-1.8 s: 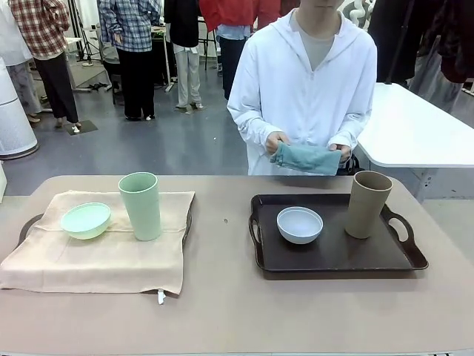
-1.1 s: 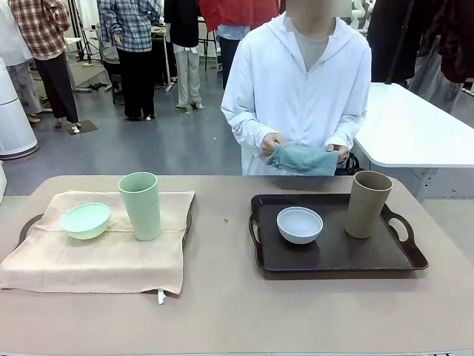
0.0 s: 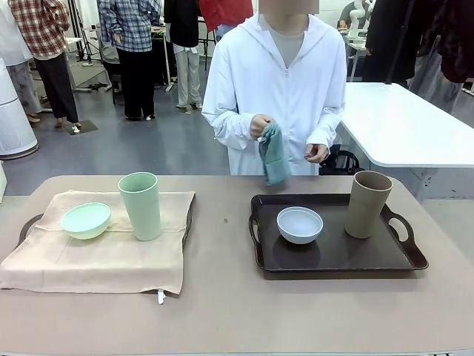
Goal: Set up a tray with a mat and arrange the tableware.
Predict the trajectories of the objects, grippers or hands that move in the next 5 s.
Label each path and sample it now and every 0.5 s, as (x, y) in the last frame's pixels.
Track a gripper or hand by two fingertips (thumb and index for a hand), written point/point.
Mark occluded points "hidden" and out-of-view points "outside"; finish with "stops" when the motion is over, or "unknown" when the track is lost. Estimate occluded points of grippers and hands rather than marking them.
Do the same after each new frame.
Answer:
teal cloth mat: (274, 153) (287, 143) (281, 136) (287, 134) (293, 144) (293, 150) (290, 148) (290, 149) (297, 149) (301, 147) (293, 149)
hand on the left: (272, 121)/(267, 127) (287, 118)/(284, 123) (288, 113)/(283, 119) (279, 116)/(274, 124) (295, 107)/(295, 116) (293, 108)/(290, 119) (285, 112)/(284, 121) (273, 115)/(273, 122) (255, 113)/(255, 120) (243, 111)/(241, 118) (238, 110)/(236, 117)
hand on the right: (307, 153)/(309, 158) (301, 129)/(313, 141) (292, 133)/(291, 140) (309, 111)/(305, 119) (300, 110)/(303, 120) (298, 111)/(300, 119) (302, 113)/(304, 121) (312, 115)/(316, 122) (333, 117)/(340, 123) (346, 119)/(353, 123) (341, 121)/(339, 128)
robot's left gripper: outside outside (35, 123)/(18, 150) (105, 120)/(78, 135) (175, 133)/(140, 138) (213, 156)/(178, 157) (215, 155)/(180, 156) (231, 156)/(196, 158) (261, 169)/(228, 164) (280, 179)/(247, 171) (284, 181)/(251, 175)
robot's right gripper: outside outside outside outside outside outside outside outside (459, 139)/outside (453, 143)/outside (454, 146)/outside

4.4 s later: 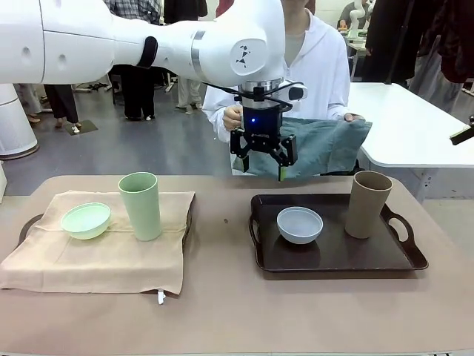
teal cloth mat: (302, 147) (295, 149) (290, 150) (289, 151) (288, 151) (290, 151) stops
hand on the left: (244, 111)/(242, 118) (239, 110)/(237, 117) (243, 110)/(241, 117) (260, 110)/(259, 117) (278, 110)/(277, 117) (286, 110)/(285, 117) (292, 110)/(290, 116) (292, 111)/(290, 117) (289, 113)/(288, 120) (287, 115)/(286, 122) (287, 117)/(286, 124)
hand on the right: (347, 119)/(355, 122) (342, 121)/(342, 127) (334, 120)/(330, 128) (320, 116)/(318, 123) (307, 111)/(307, 119) (305, 107)/(310, 116) (310, 107)/(317, 113) (308, 108)/(315, 115) (305, 111)/(311, 117) (301, 113)/(308, 120) (304, 116)/(309, 123)
robot's left gripper: (279, 179)/(246, 171) (280, 179)/(247, 172) (298, 184)/(263, 185) (291, 193)/(257, 194) (291, 194)/(257, 195) (291, 194)/(257, 195) (291, 195)/(256, 196) (291, 198)/(257, 199) (290, 203)/(257, 205) (288, 209)/(256, 211) (288, 211)/(256, 212)
robot's right gripper: (453, 143)/outside (454, 144)/outside (444, 162)/(464, 183) (412, 176)/(435, 198) (404, 182)/(423, 203) (388, 186)/(402, 207) (383, 190)/(394, 210) (381, 192)/(392, 212) (372, 198)/(381, 217) (364, 199)/(374, 218) (360, 202)/(372, 221)

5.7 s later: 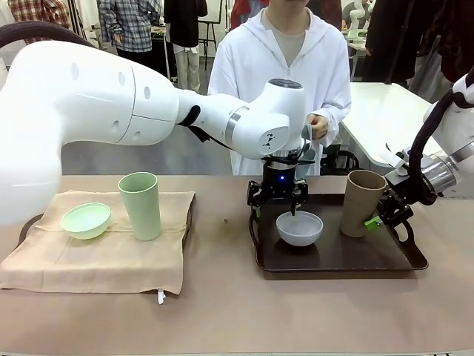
teal cloth mat: (291, 149) (289, 150) (289, 151) (293, 150) (296, 149) (300, 147) (302, 144) (302, 138) (307, 126) (304, 128) (305, 148)
pale blue-gray bowl: (299, 228) (301, 230) (301, 230) (301, 230) (301, 230) (302, 230) (304, 228) (303, 210) (320, 167) (324, 162) (323, 163)
tall brown cup: (361, 203) (361, 203) (361, 203) (360, 204) (359, 205) (359, 205) (360, 203) (371, 189) (395, 152) (399, 144) (398, 146)
hand on the left: (289, 120)/(287, 126) (287, 121)/(286, 127) (287, 121)/(286, 127) (285, 121)/(283, 127) (282, 121)/(280, 127) (277, 119)/(275, 125) (270, 115)/(269, 122) (263, 107)/(261, 114) (253, 90)/(253, 96) (242, 82)/(244, 89) (247, 113)/(250, 120)
hand on the right: (309, 119)/(311, 127) (307, 122)/(305, 130) (306, 129)/(304, 136) (309, 127)/(309, 134) (311, 124)/(315, 131) (315, 120)/(323, 124) (327, 115)/(335, 119) (339, 101)/(343, 108) (368, 80)/(369, 88) (383, 64)/(380, 71) (385, 105)/(386, 113)
robot's left gripper: (292, 215)/(259, 216) (294, 214)/(262, 215) (296, 221)/(263, 222) (298, 229)/(265, 228) (284, 233)/(280, 233) (282, 233)/(281, 233) (284, 230)/(282, 230) (278, 217)/(277, 217) (297, 169)/(295, 169) stops
robot's right gripper: (352, 207)/(365, 226) (351, 206)/(364, 225) (348, 207)/(362, 226) (347, 206)/(361, 225) (347, 215)/(351, 221) (346, 210)/(357, 223) (346, 209)/(358, 224) (354, 195)/(367, 210) (376, 156)/(392, 175) stops

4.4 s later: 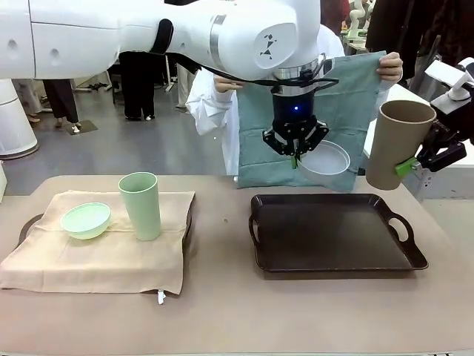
teal cloth mat: (304, 125) (305, 144) (312, 173) (333, 212) (335, 243) stops
pale blue-gray bowl: (324, 162) (323, 163) (323, 163) (323, 163) (323, 163) (323, 163) (323, 163) (323, 163) (323, 163) (311, 175) (304, 196)
tall brown cup: (399, 144) (398, 146) (398, 147) (398, 147) (398, 147) (398, 147) (398, 147) (398, 147) (398, 147) (391, 160) (379, 178)
hand on the left: (241, 76)/(243, 83) (246, 107)/(248, 114) (253, 150)/(257, 159) (260, 205)/(262, 216) (264, 228)/(256, 242) (260, 210)/(252, 220) (252, 183)/(249, 189) (239, 166)/(237, 171) outside outside outside
hand on the right: (382, 56)/(379, 63) (384, 97)/(385, 104) (400, 147)/(404, 156) (433, 203)/(439, 211) (415, 230)/(436, 247) (388, 211)/(404, 222) (363, 184)/(369, 187) (350, 169)/(348, 174) outside outside outside
robot's left gripper: (297, 166)/(296, 166) (297, 168)/(296, 168) (297, 168)/(296, 168) (297, 168)/(296, 168) (297, 168)/(296, 168) (297, 168)/(296, 168) (297, 168)/(296, 168) (297, 168)/(296, 168) (297, 168)/(296, 168) (291, 176)/(290, 176) (281, 200)/(279, 200)
robot's right gripper: (378, 150)/(395, 170) (377, 154)/(394, 173) (377, 154)/(394, 173) (377, 154)/(394, 173) (377, 154)/(394, 173) (377, 154)/(394, 173) (377, 154)/(394, 173) (377, 154)/(394, 173) (377, 154)/(394, 173) (374, 162)/(391, 180) (361, 185)/(375, 201)

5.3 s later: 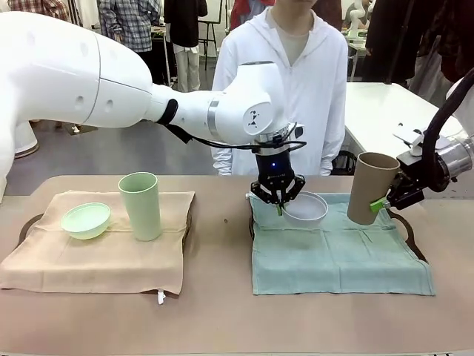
pale blue-gray bowl: (304, 209) (305, 213) (302, 216) stops
tall brown cup: (372, 188) (365, 196) (361, 202) (360, 206) stops
robot's left gripper: (283, 212)/(281, 213) (284, 217)/(283, 218) (281, 220)/(280, 220) (280, 223)/(278, 223) (285, 223)/(274, 224) (296, 219)/(264, 222) (297, 210)/(264, 213) (289, 185)/(251, 185) (271, 156)/(230, 153) stops
robot's right gripper: (357, 192)/(370, 207) (351, 200)/(364, 216) (347, 207)/(360, 223) (345, 210)/(358, 226) (346, 209)/(362, 228) (352, 207)/(368, 227) (382, 207)/(393, 223) (437, 175)/(430, 188) (445, 138)/(414, 148) (442, 132)/(408, 141) (442, 131)/(408, 141)

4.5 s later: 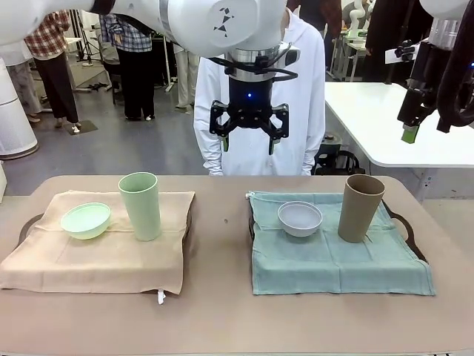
robot's left gripper: (269, 152)/(228, 149) (269, 153)/(228, 150) (269, 153)/(229, 150) (236, 142)/(197, 143) (141, 139)/(105, 138) (79, 157)/(40, 164) (83, 159)/(44, 166) (47, 177)/(14, 187) outside outside outside
robot's right gripper: (442, 132)/(408, 141) (442, 131)/(408, 141) (442, 132)/(408, 141) (459, 138)/(424, 145) outside/(463, 146) outside outside outside outside outside outside

